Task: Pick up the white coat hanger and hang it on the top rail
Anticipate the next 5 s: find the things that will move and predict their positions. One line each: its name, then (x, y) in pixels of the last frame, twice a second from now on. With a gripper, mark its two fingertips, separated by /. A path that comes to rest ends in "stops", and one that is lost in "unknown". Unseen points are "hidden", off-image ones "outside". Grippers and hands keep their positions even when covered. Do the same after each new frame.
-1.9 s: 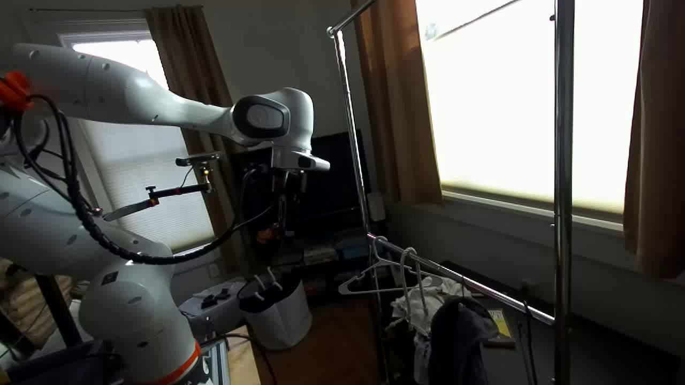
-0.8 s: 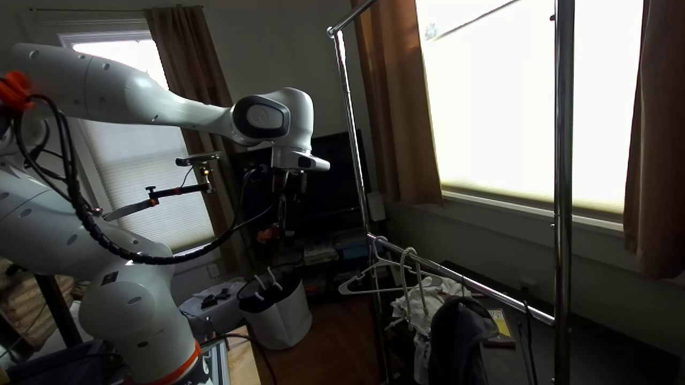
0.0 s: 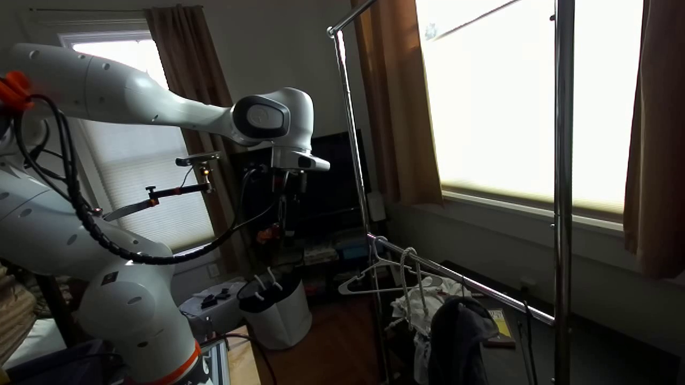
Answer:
gripper: (289, 247)/(284, 239) (289, 246)/(284, 239) (289, 240)/(290, 235) (296, 243)/(301, 240) (308, 253)/(314, 247) (330, 261)/(333, 249) (335, 260)/(336, 247) (355, 272)/(352, 259) (360, 275)/(356, 263) (362, 278)/(361, 266) (369, 276)/(369, 271)

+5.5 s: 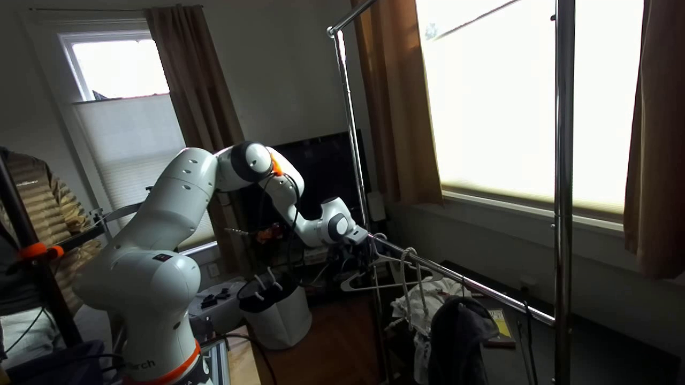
white coat hanger: (386, 271) (388, 262) (369, 254) (344, 249) (323, 235) (326, 214) (351, 169) (359, 117) (361, 90) (355, 57) (367, 57)
gripper: (370, 273)/(370, 272) (371, 263)/(371, 262) (349, 257)/(349, 256) (329, 249)/(329, 248) (307, 230)/(307, 229) (310, 219)/(310, 218) (337, 179)/(336, 178) (344, 123)/(344, 123) (346, 100)/(345, 100) (341, 63)/(340, 63) (356, 63)/(355, 63)

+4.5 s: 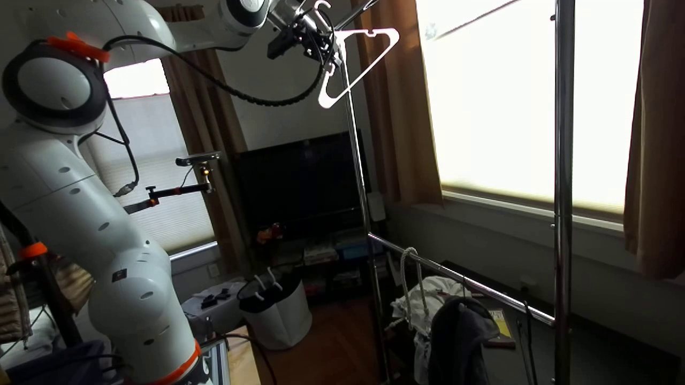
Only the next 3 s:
white coat hanger: (354, 57) (366, 57) (368, 63) (365, 65) (361, 64) (354, 65) (354, 66)
gripper: (341, 64)/(340, 65) (355, 62)/(354, 63) (364, 69)/(362, 70) (366, 51)/(355, 56) (358, 20)/(340, 29) (347, 35)/(334, 48) (321, 92)/(314, 101)

